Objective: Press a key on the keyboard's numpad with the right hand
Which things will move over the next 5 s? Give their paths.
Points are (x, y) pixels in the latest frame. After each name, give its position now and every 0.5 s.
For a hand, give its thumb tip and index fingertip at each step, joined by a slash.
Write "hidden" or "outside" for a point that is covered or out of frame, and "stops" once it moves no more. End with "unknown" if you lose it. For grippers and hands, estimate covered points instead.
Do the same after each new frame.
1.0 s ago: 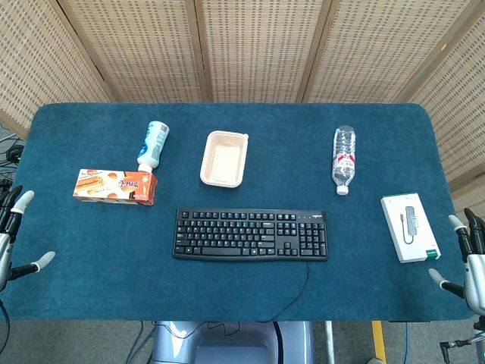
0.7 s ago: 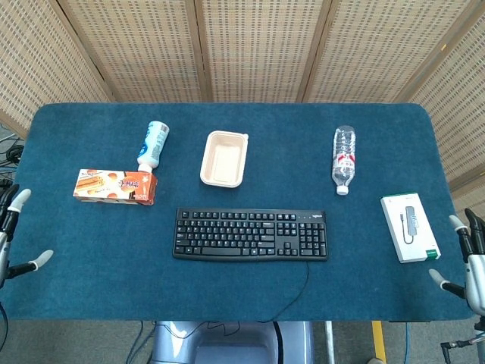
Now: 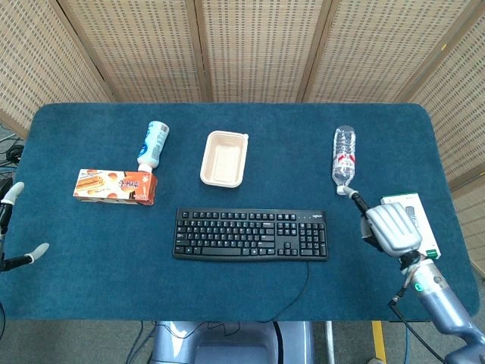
left robot hand: (48, 245)/(22, 184) (48, 241)/(23, 180) (49, 241)/(26, 180) (51, 242)/(28, 181) (52, 242)/(29, 181) (52, 242)/(30, 181) (52, 242)/(30, 181) (51, 242)/(29, 181) (50, 242)/(28, 181) (50, 243)/(28, 183) (53, 249)/(32, 189)
right robot hand: (366, 226)/(343, 188) (311, 232)/(294, 209) (312, 240)/(299, 224) (321, 239)/(309, 225) (323, 239)/(313, 225) (321, 238)/(311, 223) (319, 239)/(310, 224) (317, 239)/(309, 226) (317, 240)/(309, 226) (318, 228)/(306, 206) (365, 233)/(366, 190)

